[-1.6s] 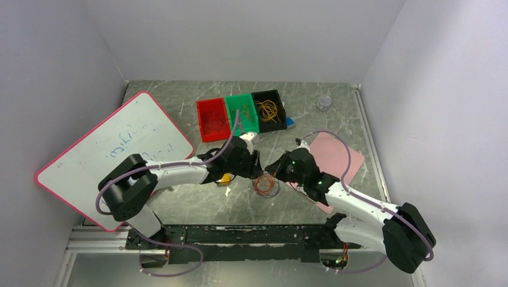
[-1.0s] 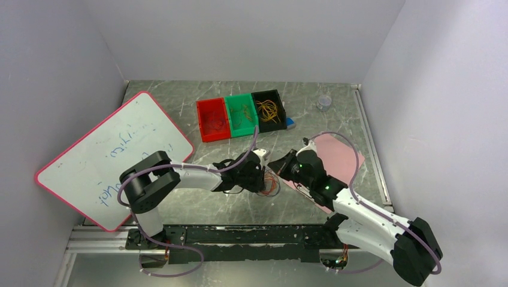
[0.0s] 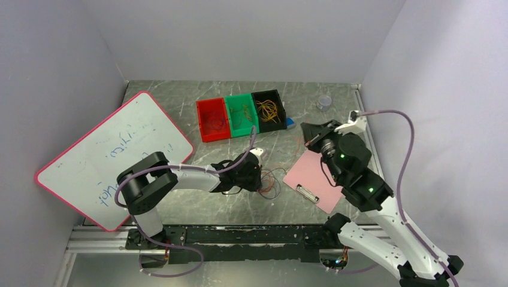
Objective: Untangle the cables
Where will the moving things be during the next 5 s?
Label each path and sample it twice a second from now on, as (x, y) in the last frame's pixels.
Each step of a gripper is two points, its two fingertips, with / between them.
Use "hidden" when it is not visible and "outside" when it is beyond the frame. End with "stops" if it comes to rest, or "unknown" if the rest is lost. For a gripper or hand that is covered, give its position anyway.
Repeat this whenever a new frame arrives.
orange cable: (276, 170) (274, 167) (271, 164) (268, 161) (261, 137) (249, 116) (243, 114) stops
orange cable: (266, 183) (260, 185) (254, 188) (248, 190) stops
dark purple cable: (270, 184) (265, 188) (259, 193) (254, 197) stops
robot's left gripper: (261, 186)/(261, 186) (261, 186)/(261, 186) (257, 187)/(257, 187) (241, 187)/(245, 189) (219, 150)/(227, 151) (185, 127)/(193, 127) (180, 127)/(187, 126) (180, 127)/(187, 126) (180, 127)/(187, 127) (180, 127)/(187, 127) (184, 129)/(192, 129)
robot's right gripper: (304, 123)/(304, 123) (333, 110)/(333, 110) (344, 99)/(344, 99) (298, 104)/(298, 104) (266, 101)/(266, 101) (243, 87)/(243, 87) (232, 94)/(232, 94) (235, 104)/(235, 104) (234, 114)/(235, 114) (233, 102)/(239, 100) (245, 110)/(252, 108)

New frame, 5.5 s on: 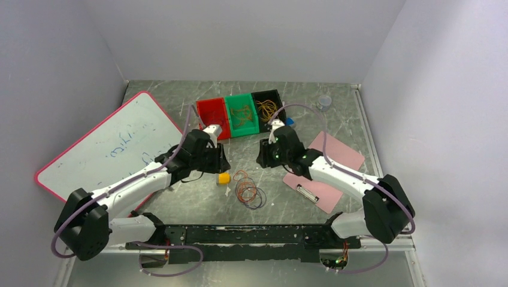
orange cable: (246, 188) (246, 188) (246, 188) (246, 188) (248, 189) (250, 188) (253, 179) (261, 163) (269, 153) (274, 151) (276, 151)
robot's left gripper: (223, 165)/(230, 166) (225, 172)/(232, 173) (224, 171)/(231, 172) (227, 170)/(235, 171) (238, 176)/(246, 177) (243, 184)/(250, 186) (244, 184)/(249, 186) (244, 184)/(249, 185) (243, 183)/(249, 184) (240, 170)/(247, 172) (237, 169)/(246, 171)
robot's right gripper: (257, 160)/(264, 158) (240, 169)/(247, 167) (240, 176)/(244, 174) (243, 172)/(243, 172) (254, 169)/(254, 169) (255, 165)/(255, 165) (261, 131)/(261, 131) (281, 103)/(281, 103) (301, 92)/(301, 92) (298, 102)/(298, 102) (294, 103)/(294, 103)

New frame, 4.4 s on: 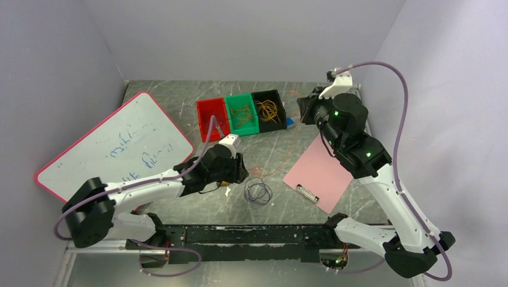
orange cable: (274, 151) (276, 151) (278, 151) (280, 151) (284, 154) (290, 162) (292, 170) stops
robot's left gripper: (241, 172)/(248, 174) (235, 167)/(245, 169) (246, 177)/(257, 181) (239, 186)/(244, 188) (241, 161)/(252, 165) (246, 161)/(255, 165) (250, 159)/(259, 164) (253, 156)/(262, 162) (255, 156)/(263, 162) (257, 155)/(264, 160) (261, 158)/(261, 158)
robot's right gripper: (300, 98)/(300, 98) (294, 104)/(294, 104) (289, 105)/(289, 105) (289, 105)/(289, 105) (291, 109)/(291, 109) (309, 123)/(309, 123) (313, 139)/(313, 139) (311, 142)/(311, 142) stops

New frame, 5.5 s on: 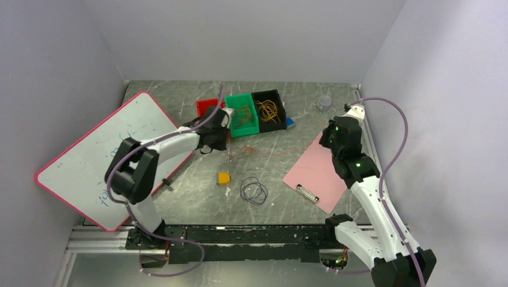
orange cable: (268, 151) (269, 144) (275, 140) (279, 139) (275, 134) (265, 127) (258, 119) (251, 114) (249, 112) (251, 114) (253, 116)
robot's left gripper: (226, 148)/(226, 148) (200, 148)/(200, 148) (191, 149)/(191, 149) (192, 150)/(192, 150) (195, 140)/(195, 140) (202, 126)/(202, 126) (210, 110)/(210, 110) (217, 96)/(217, 96) (222, 96)/(222, 96) (226, 97)/(226, 97) (238, 102)/(241, 103)
robot's right gripper: (326, 130)/(326, 130) (356, 120)/(356, 120) (382, 114)/(382, 114) (395, 100)/(395, 100) (349, 93)/(349, 93) (310, 89)/(310, 89) (290, 81)/(290, 81) (259, 92)/(259, 92) (251, 98)/(251, 98) (254, 99)/(254, 99) (255, 103)/(255, 103)

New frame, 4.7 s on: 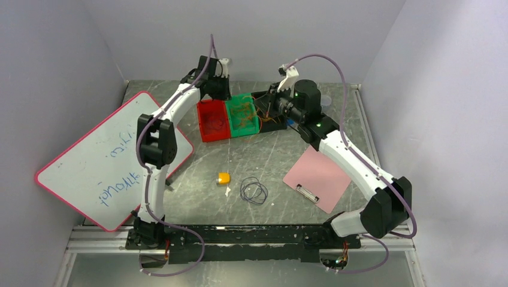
orange cable: (252, 114) (253, 117) (251, 111) (246, 99) (246, 89) (246, 92) (245, 113) (244, 114) (243, 116) stops
robot's left gripper: (233, 100)/(233, 100) (233, 106)/(238, 107) (216, 97)/(222, 97) (208, 97)/(214, 98) stops
robot's right gripper: (254, 101)/(254, 101) (256, 102)/(256, 102) (252, 77)/(252, 77) (242, 53)/(242, 53) (245, 30)/(245, 30) (245, 41)/(245, 41) (242, 91)/(242, 91) (248, 91)/(248, 91) (244, 105)/(244, 105) (239, 111)/(239, 111) (239, 117)/(240, 117)

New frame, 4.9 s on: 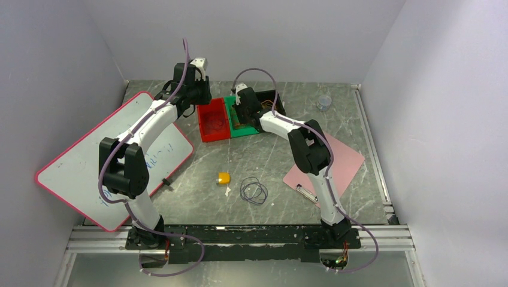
dark purple cable: (254, 191) (254, 191) (254, 191) (254, 191) (254, 191) (254, 191) (254, 191) (253, 191) (252, 191) (247, 174) (241, 176)
robot's left gripper: (207, 97)/(212, 98) (206, 97)/(213, 98) (206, 97)/(213, 98) (206, 97)/(214, 98) (234, 120)/(241, 123) (240, 168)/(247, 171) (244, 187)/(251, 189) (240, 190)/(247, 191) (242, 187)/(242, 187) (243, 162)/(243, 162) (244, 152)/(244, 152)
robot's right gripper: (240, 117)/(240, 117) (236, 113)/(241, 111) (238, 102)/(246, 99) (248, 120)/(256, 117) (266, 152)/(275, 149) (274, 165)/(283, 165) (274, 167)/(283, 168) (273, 167)/(282, 168) (273, 168)/(282, 168) (271, 164)/(280, 164) (267, 157)/(276, 156)

